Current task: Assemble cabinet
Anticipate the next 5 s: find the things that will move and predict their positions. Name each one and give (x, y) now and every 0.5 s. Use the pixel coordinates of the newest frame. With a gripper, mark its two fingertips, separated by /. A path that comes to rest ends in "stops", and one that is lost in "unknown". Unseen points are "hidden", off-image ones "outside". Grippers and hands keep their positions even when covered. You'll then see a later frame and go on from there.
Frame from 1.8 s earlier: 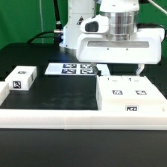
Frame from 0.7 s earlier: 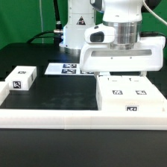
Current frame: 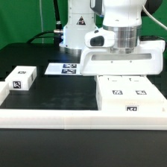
white cabinet body with doors: (128, 94) (128, 94) (127, 93) (127, 87) (127, 84) (127, 81) (128, 80) (132, 83) stops
gripper: (104, 91)/(135, 90) (113, 91)/(123, 91) (118, 91)/(118, 91) (119, 75)/(119, 75) (120, 71)/(120, 71) (122, 58)/(122, 58) (124, 49)/(124, 49) (123, 48)/(123, 48) (115, 48)/(131, 47) (108, 49)/(143, 48) (109, 52)/(142, 52)

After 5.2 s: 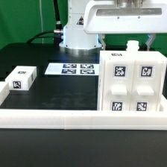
white rectangular cabinet top: (21, 78) (21, 78) (21, 78) (21, 78) (21, 78) (22, 76) (27, 67) (37, 55) (56, 39) (74, 25) (90, 20)
gripper: (106, 53)/(139, 52) (58, 57)/(90, 57) (31, 58)/(62, 58) (1, 65)/(31, 66) (4, 71)/(33, 71) (10, 76)/(32, 76) (11, 76)/(32, 76) (29, 41)/(52, 40) (58, 21)/(83, 21) (59, 24)/(85, 24) (80, 14)/(108, 14)

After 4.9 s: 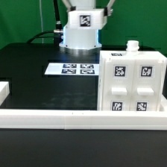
white cabinet body with doors: (132, 83) (132, 83) (132, 83) (131, 83) (131, 83) (131, 83) (132, 84) (135, 84) (136, 84) stops
white rectangular cabinet top: (87, 19) (101, 23) (120, 31) (132, 38) (132, 42) (132, 44) (133, 44) (136, 44) (138, 45) stops
gripper: (78, 14)/(106, 14) (87, 20)/(117, 20) (110, 27)/(140, 28) (117, 33)/(147, 34) (117, 40)/(147, 41) (117, 40)/(147, 41) (119, 39)/(148, 42) (124, 39)/(149, 43) (136, 39)/(143, 45) (142, 34)/(146, 40) (142, 30)/(155, 36)

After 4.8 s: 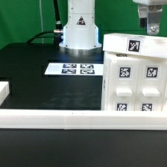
white rectangular cabinet top: (137, 45) (137, 45) (137, 45) (137, 45) (137, 45) (138, 45) (140, 45) (142, 45) (143, 46) (144, 45) (142, 46)
gripper: (144, 27)/(151, 32) (135, 30)/outside (130, 34)/outside (135, 35)/outside (139, 41)/(154, 34) (133, 48)/(148, 41) (129, 46)/(150, 42) (126, 45)/(156, 44) (128, 43)/(158, 45) (131, 43)/(154, 47) (139, 43)/(151, 47)

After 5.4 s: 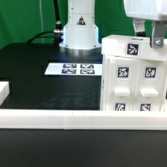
gripper: (142, 39)/(156, 44) (145, 35)/(161, 37) (140, 35)/outside (136, 36)/outside (133, 40)/(164, 33) (134, 43)/(152, 37) (131, 48)/(147, 41) (132, 46)/(144, 42) (127, 46)/(150, 43) (124, 44)/(154, 44) (124, 43)/(153, 45)

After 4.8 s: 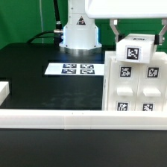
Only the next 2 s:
white cabinet body with doors: (137, 84) (137, 84) (137, 84) (134, 84) (132, 84)
gripper: (124, 43)/(154, 44) (126, 43)/(151, 45) (133, 42)/(143, 46) (139, 40)/(136, 45) (143, 40)/(138, 46)

